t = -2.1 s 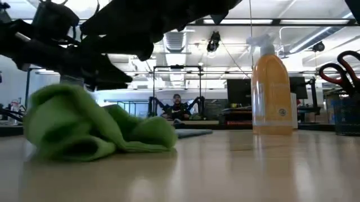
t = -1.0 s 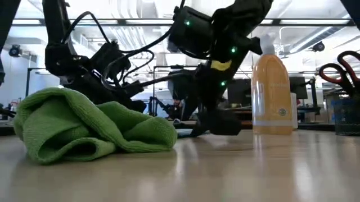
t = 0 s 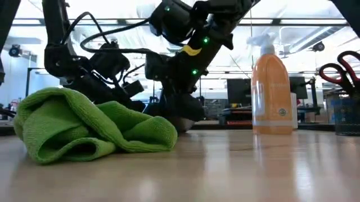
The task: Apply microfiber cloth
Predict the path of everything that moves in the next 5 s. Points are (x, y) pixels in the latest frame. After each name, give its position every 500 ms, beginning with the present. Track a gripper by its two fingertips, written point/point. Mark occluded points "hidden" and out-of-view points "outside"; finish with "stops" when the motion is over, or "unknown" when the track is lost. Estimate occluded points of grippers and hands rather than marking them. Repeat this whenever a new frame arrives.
green microfiber cloth: (93, 127) (93, 127) (93, 127) (93, 127) (93, 127) (93, 128) (85, 133) (1, 135) hidden hidden hidden
dark blue tablet: (160, 118) (178, 108) (186, 105) (186, 113) (187, 126) (188, 135) stops
left gripper: (134, 130)/(143, 125) (134, 117)/(139, 113) (130, 110)/(133, 106) (121, 117)/(129, 112) (110, 121)/(124, 114) (106, 122)/(128, 112) (84, 129)/(111, 123) (3, 130)/(27, 119) outside outside outside
right gripper: (172, 125)/(160, 112) (169, 103)/(168, 94) (168, 95)/(171, 88) (173, 111)/(171, 104) (171, 113)/(168, 108) (172, 88)/(174, 86) (198, 50)/(200, 48) (256, 31)/(259, 30) (306, 41)/(293, 35) (339, 55)/(320, 48) (348, 79)/(338, 72)

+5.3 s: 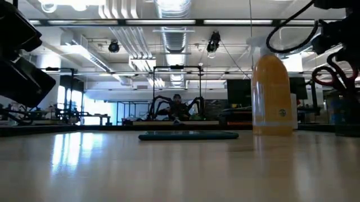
red and black scissors: (342, 85) (332, 92) (326, 95) stops
black mesh pen holder: (349, 115) (344, 114) (341, 114) stops
left gripper: outside outside outside (72, 86)/(88, 65) (92, 71)/(110, 44) (86, 68)/(105, 40) (83, 73)/(105, 50) (79, 77)/(100, 53) (79, 76)/(96, 50) (75, 76)/(94, 52) (74, 76)/(94, 51)
right gripper: (353, 93)/(349, 87) (336, 99)/(330, 92) (331, 96)/(326, 90) (327, 78)/(318, 70) (300, 62)/(286, 42) (290, 55)/(281, 30) (295, 56)/(287, 26) (297, 67)/(288, 43) (298, 70)/(285, 51) stops

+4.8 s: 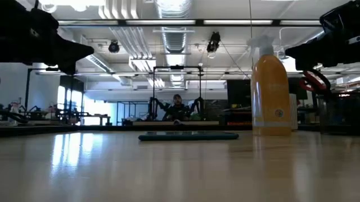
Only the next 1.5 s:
left gripper: (74, 75)/(94, 50) (75, 76)/(94, 52) (76, 79)/(96, 58) (76, 82)/(97, 66)

